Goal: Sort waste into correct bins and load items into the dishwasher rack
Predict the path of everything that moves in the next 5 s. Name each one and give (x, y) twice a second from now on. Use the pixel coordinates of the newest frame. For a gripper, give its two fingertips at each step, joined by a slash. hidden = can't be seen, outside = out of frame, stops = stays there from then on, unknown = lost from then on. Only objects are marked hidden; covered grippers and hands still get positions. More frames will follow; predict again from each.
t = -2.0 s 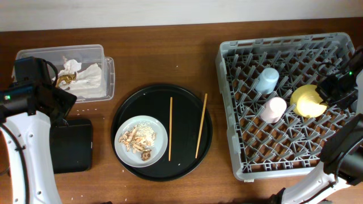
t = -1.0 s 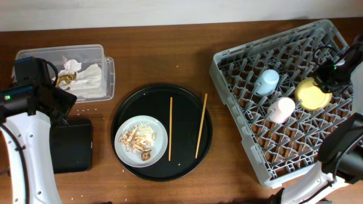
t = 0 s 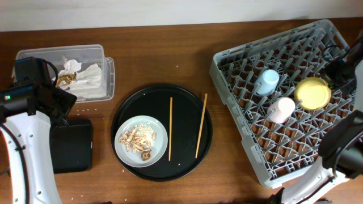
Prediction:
pink cup: (281, 110) (281, 110) (279, 109) (273, 107) (270, 105) stops
wooden chopstick: (201, 126) (201, 126) (201, 126) (201, 126) (201, 126) (201, 126) (201, 126) (201, 125) (245, 71) hidden hidden
robot's right gripper: (328, 84)/(328, 84) (221, 101)/(239, 95) (228, 112)/(237, 109) (226, 94)/(229, 95) (221, 80)/(232, 84) (197, 114)/(205, 114) (197, 127)/(204, 128) (200, 127)/(201, 127) (243, 74)/(243, 74) (211, 89)/(231, 90) (169, 108)/(174, 109)

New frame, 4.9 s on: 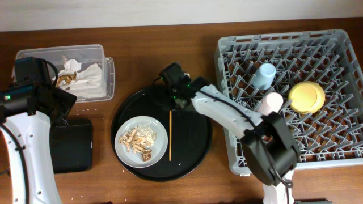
wooden chopstick: (170, 129) (171, 129) (207, 107) (236, 96) (231, 110) stops
pale grey plate: (141, 142) (141, 142) (141, 141) (141, 141) (141, 141) (141, 141) (141, 141) (141, 141) (141, 141) (138, 142) (112, 127)
rice and food scraps: (138, 141) (138, 141) (138, 140) (137, 139) (137, 139) (137, 139) (137, 139) (137, 139) (137, 139) (134, 141) (107, 130)
robot's left gripper: (48, 137)/(65, 107) (48, 137)/(65, 107) (48, 137)/(65, 107) (48, 137)/(65, 107) (48, 137)/(65, 107) (48, 136)/(66, 107) (152, 125)/(173, 119) (160, 132)/(176, 129) (163, 134)/(175, 132) (164, 138)/(164, 138) (139, 115)/(139, 115)
robot's right gripper: (169, 103)/(176, 104) (170, 118)/(173, 118) (218, 71)/(218, 71) (234, 72)/(244, 72) (279, 76)/(315, 85) (343, 101)/outside (337, 103)/outside stops

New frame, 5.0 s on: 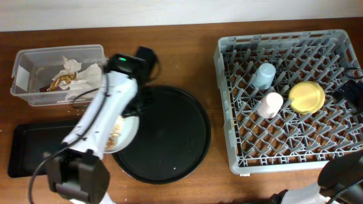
pale grey plate: (112, 127) (69, 123) (56, 122) (53, 122) (72, 124) (131, 127) (166, 130) (166, 130) (166, 130) (166, 130) (171, 123)
rice and food scraps: (107, 130) (68, 132) (64, 143) (62, 150) stops
robot's left gripper: (139, 115)/(139, 115) (85, 104)/(85, 104) (60, 103)/(60, 103) (42, 104)/(42, 104) (74, 106)/(74, 106) (177, 124)/(185, 124) (89, 119)/(120, 104) (65, 131)/(93, 109) stops
robot's right gripper: (337, 103)/outside (337, 103)/outside (337, 103)/outside (337, 103)/outside (337, 103)/outside (337, 103)/outside (337, 103)/outside (288, 94)/(303, 111) (185, 114)/(213, 108) (180, 123)/(193, 120) (191, 123)/(192, 123)

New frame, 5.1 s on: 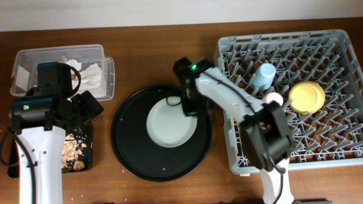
pale grey plate: (172, 122) (246, 65) (244, 62) (243, 65) (242, 69) (239, 68) stops
robot's right gripper: (196, 116)/(197, 116) (272, 70)/(272, 71) (265, 73)/(265, 73) (257, 78)/(262, 80) (285, 63)/(285, 63) (257, 71)/(257, 71) (251, 129)/(268, 129) (245, 168)/(275, 170) (238, 130)/(265, 124) (234, 140)/(260, 125) (250, 125)/(278, 120)

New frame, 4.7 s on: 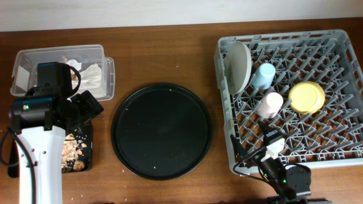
robot's left gripper: (65, 131)/(93, 109) (65, 131)/(93, 109) (65, 131)/(93, 109) (65, 131)/(93, 109) (65, 134)/(94, 112) (77, 133)/(106, 117) (89, 147)/(116, 134) (89, 149)/(118, 141) (98, 130)/(129, 133) (94, 127)/(126, 129) (84, 132)/(116, 129)
robot's right gripper: (232, 135)/(258, 122) (258, 123)/(287, 121) (262, 122)/(292, 122) stops

